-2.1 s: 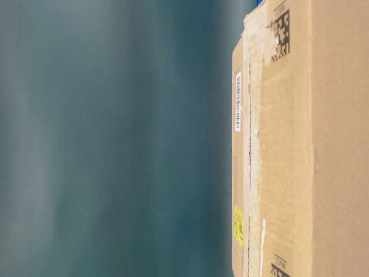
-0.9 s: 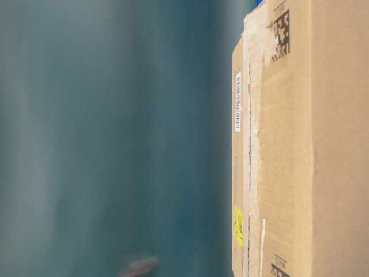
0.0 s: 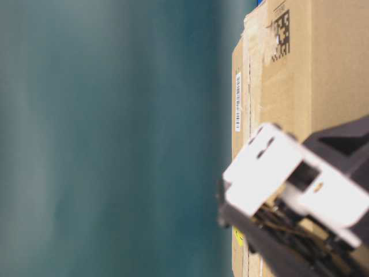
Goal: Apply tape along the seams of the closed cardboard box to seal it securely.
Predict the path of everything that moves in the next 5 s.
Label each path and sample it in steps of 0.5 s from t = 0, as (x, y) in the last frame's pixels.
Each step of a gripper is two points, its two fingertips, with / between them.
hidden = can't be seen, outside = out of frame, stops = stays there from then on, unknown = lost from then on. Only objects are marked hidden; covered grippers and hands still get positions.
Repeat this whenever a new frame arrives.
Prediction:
strip of brown tape: hidden hidden hidden hidden hidden (211, 108) (227, 127) (244, 146) (247, 151) (247, 153) (246, 154)
left gripper: outside outside outside outside outside (166, 131)/(173, 136) (192, 153)/(197, 160) (217, 175)/(221, 184) (226, 181)/(229, 191) (229, 184)/(232, 194) (233, 186)/(236, 196)

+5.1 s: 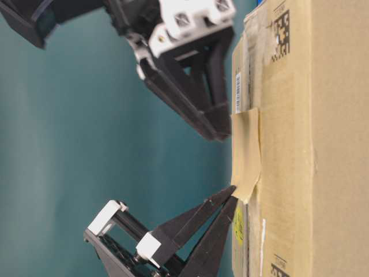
strip of brown tape: (246, 155) (248, 154) (250, 152) (251, 155) (251, 158) (250, 161) (250, 163) stops
left gripper: (234, 186)/(236, 197) (234, 183)/(237, 193) (227, 172)/(240, 185) (214, 160)/(250, 191) (214, 163)/(248, 197) (215, 166)/(248, 203) (218, 172)/(249, 210) (214, 180)/(243, 215) (179, 176)/(209, 201) (184, 164)/(195, 170) (231, 155)/(240, 161)
right gripper: (212, 139)/(223, 140) (239, 155)/(251, 155) (240, 156)/(252, 157) (241, 156)/(252, 157) (239, 157)/(251, 158) (238, 158)/(250, 159) (238, 157)/(250, 158) (240, 154)/(252, 155) (226, 147)/(237, 147) (191, 151)/(198, 149) (219, 166)/(229, 163)

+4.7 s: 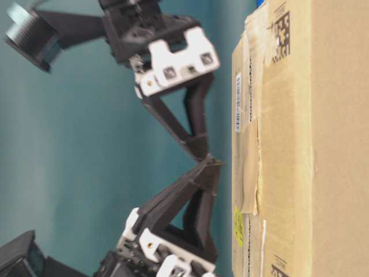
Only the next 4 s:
strip of brown tape: (250, 166) (250, 166) (255, 166) (254, 166) (251, 166) (255, 166) (259, 166) (257, 166) (255, 166)
left gripper: (210, 156)/(221, 162) (243, 154)/(251, 161) (249, 176)/(256, 180) (247, 163)/(255, 168) (242, 143)/(252, 149) (254, 144)/(264, 149) (257, 171)/(267, 176) (219, 198)/(231, 203) (191, 212)/(205, 218)
right gripper: (199, 160)/(205, 158) (230, 168)/(242, 165) (248, 158)/(254, 156) (243, 159)/(251, 156) (234, 163)/(244, 159) (243, 166)/(253, 163) (256, 161)/(264, 158) (224, 115)/(232, 113) (199, 83)/(208, 81)

